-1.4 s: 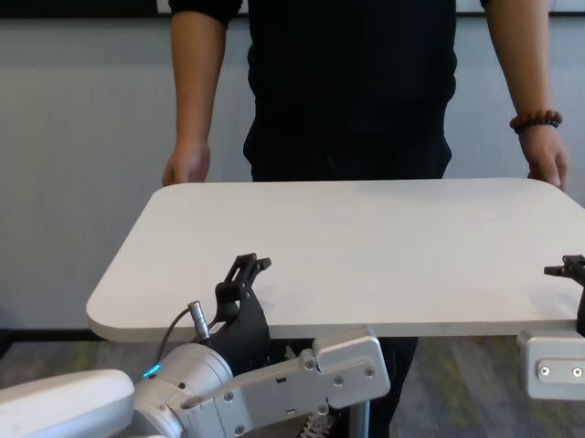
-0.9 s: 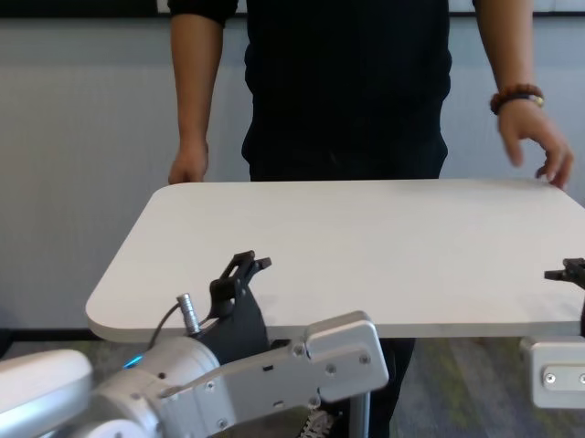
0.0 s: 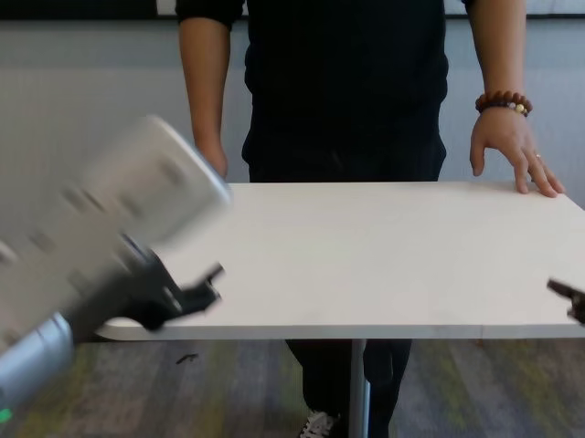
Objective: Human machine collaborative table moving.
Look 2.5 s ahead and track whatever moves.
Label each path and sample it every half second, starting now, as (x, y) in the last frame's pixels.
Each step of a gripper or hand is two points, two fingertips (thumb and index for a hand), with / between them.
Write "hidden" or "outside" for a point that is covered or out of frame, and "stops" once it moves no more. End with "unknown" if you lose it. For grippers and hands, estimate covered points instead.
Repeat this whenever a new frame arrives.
left gripper: (158, 200)/(220, 268) (122, 184)/(215, 233) (165, 252)/(252, 290) (135, 263)/(227, 320) (89, 263)/(179, 340) (91, 264)/(183, 337)
right gripper: (583, 219)/(548, 284) (583, 160)/(559, 216) (583, 176)/(519, 246) (572, 180)/(502, 261) (583, 196)/(519, 274) (583, 198)/(520, 276)
hand on the left: (216, 189)/(205, 201) (197, 192)/(187, 203) stops

